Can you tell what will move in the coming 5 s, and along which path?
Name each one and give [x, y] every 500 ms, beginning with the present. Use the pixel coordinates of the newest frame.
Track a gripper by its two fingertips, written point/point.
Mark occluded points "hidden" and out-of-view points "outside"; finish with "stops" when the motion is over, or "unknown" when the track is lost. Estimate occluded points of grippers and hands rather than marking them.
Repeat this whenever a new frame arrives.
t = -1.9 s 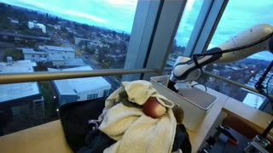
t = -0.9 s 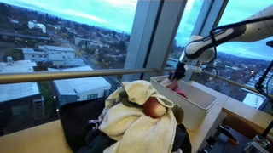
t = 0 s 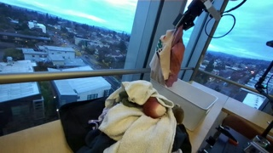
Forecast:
pink shirt with orange print: [176, 57] [169, 48] [165, 49] [165, 65] [161, 82] [141, 109] [137, 117] stops
peach shirt with green print: [162, 60] [150, 52] [142, 56] [139, 79] [128, 106] [104, 132] [99, 135] stops
gripper: [176, 35]/[176, 34] [166, 9]/[165, 9] [156, 11]/[155, 11] [154, 50]/[154, 50] [159, 72]/[158, 74] [161, 60]/[156, 64] [173, 49]/[165, 50] [178, 58]/[170, 59] [181, 65]/[173, 66] [186, 67]/[178, 67] [189, 63]/[182, 61]

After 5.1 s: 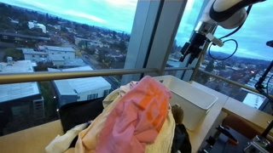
pink shirt with orange print: [136, 118] [136, 118] [136, 118] [136, 118] [136, 118] [135, 119] [131, 126] [128, 130] [125, 132] [129, 125] [130, 115]
peach shirt with green print: [97, 135] [97, 135] [97, 135] [97, 135] [97, 135] [97, 136] [94, 141] [91, 146] [88, 148] [89, 144] [89, 141]
cream cloth: [133, 98] [133, 98] [133, 98] [133, 98] [133, 98] [133, 100] [131, 109] [131, 113] [130, 114] [136, 106] [143, 96]
white sock: [66, 138] [66, 138] [66, 138] [66, 138] [66, 138] [66, 138] [66, 138] [69, 138] [71, 137] [77, 132] [81, 128]
purple patterned garment: [105, 121] [105, 121] [105, 121] [105, 121] [105, 121] [105, 121] [105, 123] [105, 124] [105, 124] [110, 123] hidden
dark navy garment: [130, 140] [130, 140] [130, 140] [130, 140] [130, 140] [130, 140] [130, 140] [130, 140] [130, 140] [133, 139] [135, 137]
black jacket: [122, 130] [122, 130] [122, 130] [122, 130] [122, 130] [122, 130] [122, 130] [124, 129] [125, 129] [131, 127] [134, 126]
gripper: [189, 63]/[181, 62] [189, 64]/[181, 63] [189, 64]/[181, 63] [178, 69]/[170, 69] [155, 75]/[143, 77] [140, 90]/[125, 96] [138, 106]/[122, 115] [133, 116]/[121, 124] [127, 120]/[123, 123] [129, 111]/[129, 111] [138, 96]/[138, 96]

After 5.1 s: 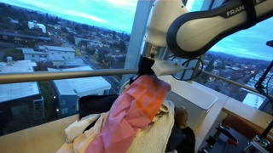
pink shirt with orange print: [130, 114] [151, 90] [172, 74] [189, 58] [191, 51] [194, 45] [193, 43] [186, 57] [181, 69] [182, 76] [180, 87]
peach shirt with green print: [89, 140] [104, 129] [124, 116] [155, 92] [164, 86] [173, 79] [179, 76] [178, 83] [177, 89] [177, 90] hidden
cream cloth: [144, 95] [160, 82] [180, 70] [195, 57] [196, 51] [197, 46] [196, 45] [190, 58] [185, 69] [183, 75] [174, 81]
gripper: [139, 94]/[139, 94] [156, 77]/[156, 77] [175, 65]/[175, 65] [191, 48]/[190, 48] [203, 25]/[203, 25] [204, 18]/[204, 18] [190, 37]/[190, 37] [179, 55]/[179, 55] [180, 63]/[179, 63] [186, 67]/[186, 67] [186, 69]/[182, 69]

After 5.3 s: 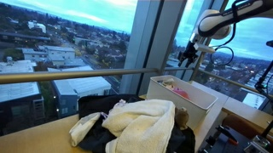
cream knitted towel: [141, 126] [141, 126] [141, 126] [141, 126] [141, 127] [139, 130] [137, 132] [136, 132] [136, 130] [137, 125] [141, 117]
purple patterned garment: [123, 117] [123, 117] [123, 117] [123, 117] [123, 117] [124, 119] [128, 122] [131, 124] [135, 126] [141, 129] [151, 133]
dark navy garment: [135, 137] [135, 137] [135, 137] [135, 137] [135, 137] [134, 137] [132, 137] [131, 136] [131, 135] [131, 130] [136, 122]
brown plush animal: [179, 118] [179, 118] [179, 118] [179, 119] [179, 121] [177, 125] [174, 127] [172, 127] [172, 124] [171, 119] [173, 112]
gripper: [186, 67]/[179, 67] [175, 67]/[165, 66] [162, 83]/[150, 85] [158, 97]/[145, 103] [160, 110]/[146, 120] [158, 123]/[144, 133] [154, 129]/[144, 138] [150, 132]/[147, 134] [149, 130]/[149, 130] [147, 120]/[147, 120] [148, 105]/[148, 105]

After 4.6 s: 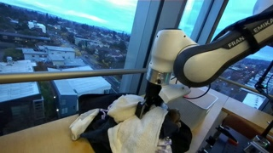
cream knitted towel: [137, 124] [141, 115] [160, 91] [179, 65] [198, 39] [216, 22] [210, 31] [199, 50] [189, 71] [186, 74] [178, 84]
purple patterned garment: [142, 130] [153, 134] [160, 117] [167, 99] [174, 82] [194, 66] [191, 71] [187, 80] [184, 91] [181, 93] hidden
dark navy garment: [131, 129] [137, 120] [154, 97] [172, 74] [190, 51] [208, 35] [205, 41] [195, 59] [185, 79] [184, 81] [180, 93]
brown plush animal: [171, 118] [173, 110] [174, 109] [175, 107] [176, 106] stops
gripper: [147, 117]/[147, 117] [148, 101]/[148, 101] [156, 76]/[156, 76] [179, 44]/[179, 44] [200, 31]/[200, 31] [218, 14]/[218, 14] [213, 21]/[213, 21] [200, 41]/[200, 41] [190, 63]/[190, 63] [190, 64]/[189, 64] [190, 57]/[184, 57]

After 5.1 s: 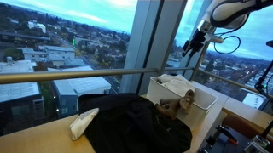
brown plush animal: [176, 105] [176, 105] [176, 105] [176, 105] [176, 105] [176, 105] [176, 105] [176, 106] [174, 106] [171, 99] [169, 93]
gripper: [190, 57]/[183, 56] [186, 57]/[177, 57] [178, 67]/[169, 68] [178, 67]/[169, 68] [178, 69]/[169, 70] [182, 77]/[172, 79] [188, 85]/[178, 87] [194, 93]/[184, 95] [190, 99]/[185, 100] [183, 97]/[181, 98] [181, 71]/[180, 71]

